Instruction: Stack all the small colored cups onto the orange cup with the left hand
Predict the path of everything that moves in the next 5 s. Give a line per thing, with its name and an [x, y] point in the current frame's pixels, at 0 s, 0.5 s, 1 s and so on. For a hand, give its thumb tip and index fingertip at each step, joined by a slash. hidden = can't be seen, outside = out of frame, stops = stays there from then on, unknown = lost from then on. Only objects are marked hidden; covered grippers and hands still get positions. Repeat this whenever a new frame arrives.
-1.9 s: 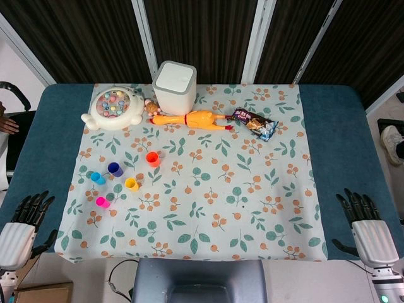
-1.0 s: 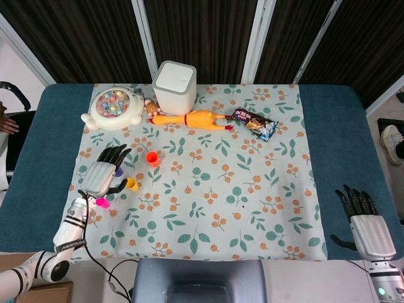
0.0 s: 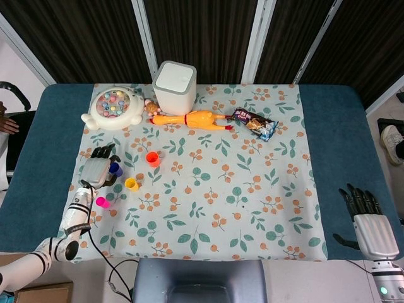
dark blue cup: [116, 169] [114, 169] [129, 155] [140, 155] [144, 155] [146, 157] [151, 158] stops
left robot hand: [116, 175]/[119, 160] [115, 174]/[117, 162] [129, 160]/[131, 148] [140, 160]/[143, 148] [144, 161]/[148, 149] [146, 162]/[150, 150] [146, 165]/[152, 140] [137, 182]/[145, 153] [132, 192]/[140, 170] [129, 191]/[136, 176] [129, 190]/[134, 177]

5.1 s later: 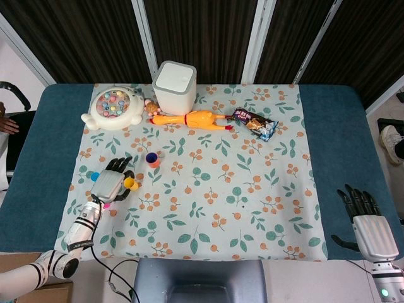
yellow cup: [131, 184] [140, 163] [145, 154] [147, 154] [150, 157] stops
light blue cup: [98, 178] [98, 178] [98, 178] [98, 178] [98, 178] [98, 178] [98, 178] [98, 178] [98, 178] [104, 168] [121, 150]
left robot hand: [129, 189]/[133, 177] [138, 169]/[143, 156] [143, 160]/[148, 148] [145, 160]/[149, 148] [145, 162]/[151, 140] [125, 171]/[132, 144] [99, 183]/[105, 162] [95, 186]/[100, 169] [97, 183]/[101, 171] [104, 174]/[107, 162] [121, 156]/[124, 144]
right robot hand: [332, 236]/[338, 191] [334, 236]/[340, 190] [336, 235]/[344, 189] [339, 234]/[347, 188] [339, 234]/[348, 188] [337, 236]/[343, 190] stops

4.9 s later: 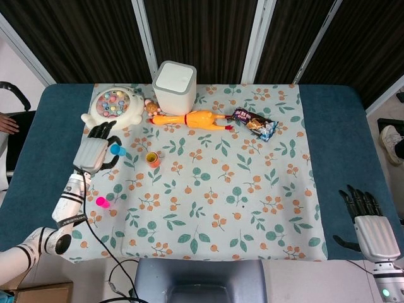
light blue cup: [118, 150] [134, 150] [147, 155] [148, 155] [148, 156] [150, 157] stops
pink cup: [103, 203] [103, 203] hidden hidden hidden [103, 203] [103, 203] [103, 203] [103, 203] [103, 203] [108, 191]
left robot hand: [117, 156]/[121, 144] [134, 155]/[137, 144] [146, 160]/[150, 148] [147, 160]/[150, 149] [147, 161]/[151, 146] [143, 166]/[150, 141] [121, 193]/[129, 163] [106, 210]/[113, 186] [102, 209]/[108, 193] [101, 208]/[105, 196] [106, 197]/[109, 186]

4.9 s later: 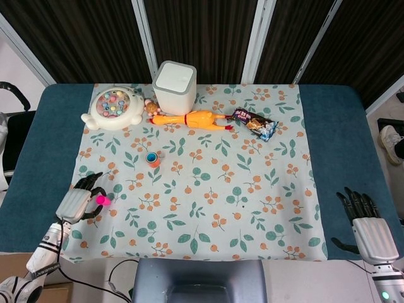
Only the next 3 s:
pink cup: [104, 200] [124, 157] [145, 146] [150, 153] [145, 155] [150, 157] [151, 157]
left robot hand: [102, 205]/[105, 194] [122, 163]/[126, 151] [143, 152]/[146, 141] [148, 159]/[152, 148] [144, 161]/[148, 150] [144, 163]/[150, 138] [105, 186]/[107, 156]

